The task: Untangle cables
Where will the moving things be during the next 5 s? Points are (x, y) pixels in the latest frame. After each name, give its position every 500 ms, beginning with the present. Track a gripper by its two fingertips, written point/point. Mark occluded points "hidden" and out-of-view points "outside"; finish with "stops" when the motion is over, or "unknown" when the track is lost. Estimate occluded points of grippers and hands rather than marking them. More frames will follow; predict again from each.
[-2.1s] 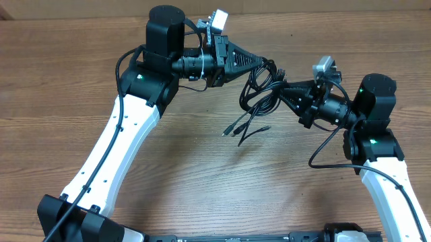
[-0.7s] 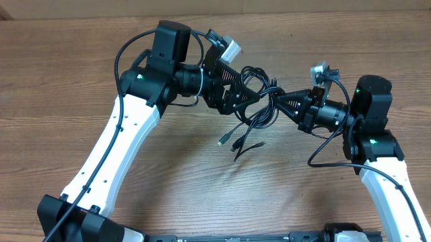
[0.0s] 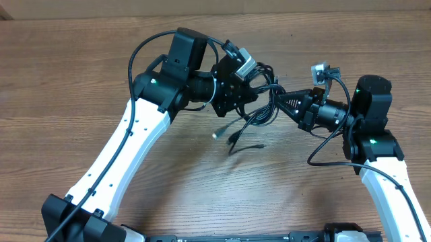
black cable bundle: (256, 104) (258, 99) (257, 92) (250, 79) stops
robot's left gripper: (255, 94)/(255, 95) (257, 89)/(257, 90) (250, 75)/(254, 79) (248, 73)/(248, 73) (219, 68)/(239, 78) (211, 68)/(240, 78) (213, 70)/(240, 79) (211, 81)/(237, 89) (223, 74)/(249, 83) (221, 58)/(249, 66) (218, 65)/(245, 72)
robot's right gripper: (274, 98)/(274, 98) (272, 106)/(272, 105) (270, 117)/(270, 116) (268, 114)/(270, 108) (273, 107)/(289, 104) (275, 109)/(294, 110) (274, 111)/(295, 113) stops

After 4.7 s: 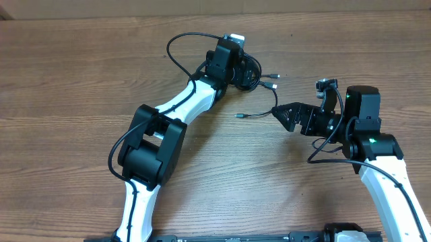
black cable bundle: (250, 77) (250, 79) (248, 90) (250, 93) (251, 96) (253, 98) (253, 99) (252, 100) (251, 104) (258, 111) (260, 103)
robot's left gripper: (221, 57)/(249, 65) (217, 72)/(243, 79) (215, 85)/(242, 93) (229, 109)/(255, 111) (227, 111)/(255, 113) (209, 77)/(239, 80) (209, 78)/(237, 85) (211, 84)/(238, 90) (230, 95)/(230, 95) (243, 105)/(244, 105) (243, 102)/(243, 102)
robot's right gripper: (274, 111)/(295, 113) (274, 111)/(295, 114) (274, 111)/(296, 114) (274, 115)/(295, 118) (272, 119)/(293, 124) (271, 120)/(291, 127) (271, 120)/(291, 127) (271, 120)/(291, 127) (271, 120)/(291, 127) (270, 126)/(287, 134) (275, 122)/(283, 126)

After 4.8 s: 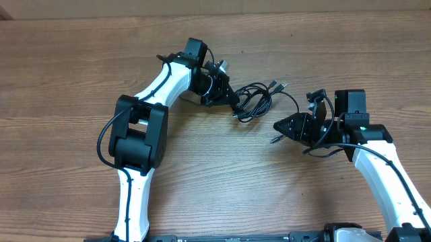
black cable bundle: (257, 102) (264, 105) (270, 107) (276, 110) (282, 113) (288, 114) (289, 110) (282, 106) (281, 108) (280, 109) (280, 111)
robot's left gripper: (239, 101)/(239, 101) (249, 105)/(249, 105) (253, 105)/(253, 105) (259, 108)/(259, 108) (262, 110)/(263, 110) (268, 112)/(268, 112) (272, 112)/(272, 112) (263, 108)/(263, 108) (262, 108)/(262, 108) (261, 111)/(261, 111) (262, 114)/(262, 114)
robot's right gripper: (276, 127)/(282, 129) (275, 117)/(283, 121) (278, 114)/(284, 116) (282, 115)/(282, 115) (297, 126)/(297, 127) (315, 130)/(315, 130) (326, 128)/(328, 129) (301, 115)/(325, 134) stops

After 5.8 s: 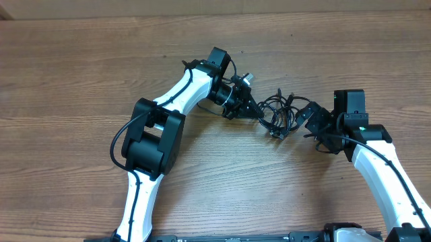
black cable bundle: (280, 114) (278, 115) (275, 98) (262, 87) (258, 85) (262, 90) (264, 93) (263, 92) (263, 88) stops
robot's left gripper: (263, 115)/(263, 115) (261, 116)/(261, 116) (253, 100)/(253, 100) (237, 87)/(237, 87) (236, 87)/(236, 87) (243, 90)/(243, 90) (244, 91)/(244, 91) (244, 91)/(244, 91) (244, 91)/(244, 91) (244, 91)/(244, 91) (249, 94)/(249, 94)
robot's right gripper: (298, 116)/(322, 136) (298, 117)/(322, 137) (288, 107)/(310, 125) (275, 89)/(291, 103) (264, 102)/(286, 101) (265, 104)/(289, 99) (263, 108)/(287, 104) (259, 110)/(282, 105) (262, 109)/(285, 104) (269, 103)/(295, 99) (273, 96)/(301, 95)

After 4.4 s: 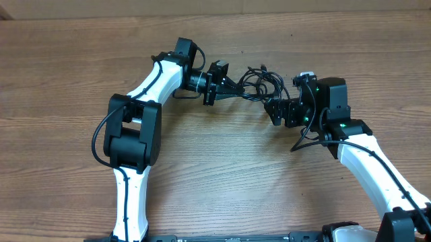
black cable bundle: (262, 85) (264, 86) (267, 86) (271, 77) (280, 72) (289, 77) (291, 79) (291, 78) (294, 80) (297, 83) (299, 83)
robot's left gripper: (244, 91)/(244, 91) (248, 94)/(248, 93) (252, 96)/(253, 96) (256, 86)/(256, 86) (258, 85)/(258, 85) (270, 94)/(270, 94) (270, 93)/(270, 93) (271, 90)/(271, 90) (274, 93)/(274, 93) (278, 96)/(278, 96) (277, 93)/(277, 93)
robot's right gripper: (268, 106)/(294, 102) (272, 95)/(300, 94) (278, 95)/(304, 97) (285, 86)/(305, 89) (308, 77)/(325, 82) (310, 78)/(323, 82) (307, 84)/(320, 89) (297, 89)/(308, 91) (306, 87)/(317, 89) (307, 88)/(315, 89) (307, 94)/(317, 97)

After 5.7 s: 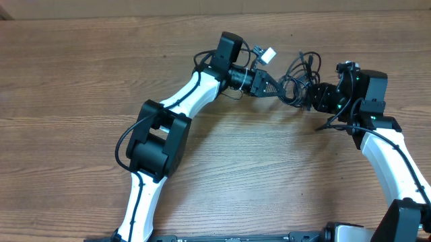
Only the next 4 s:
black cable bundle: (300, 83) (303, 86) (304, 87) (306, 90) (299, 90) (277, 79) (275, 75) (288, 80) (299, 85)
robot's left gripper: (285, 93)/(285, 93) (287, 95)/(287, 94) (288, 95)/(288, 95) (291, 98)/(291, 98) (286, 92)/(286, 92) (261, 73)/(261, 73) (261, 71)/(261, 71) (264, 77)/(264, 77) (286, 87)/(286, 87)
robot's right gripper: (310, 89)/(318, 90) (312, 91)/(320, 92) (311, 93)/(318, 94) (314, 93)/(315, 94) (305, 108)/(305, 108) (281, 106)/(281, 106) (289, 103)/(289, 103) (306, 100)/(307, 100) (302, 97)/(309, 99)

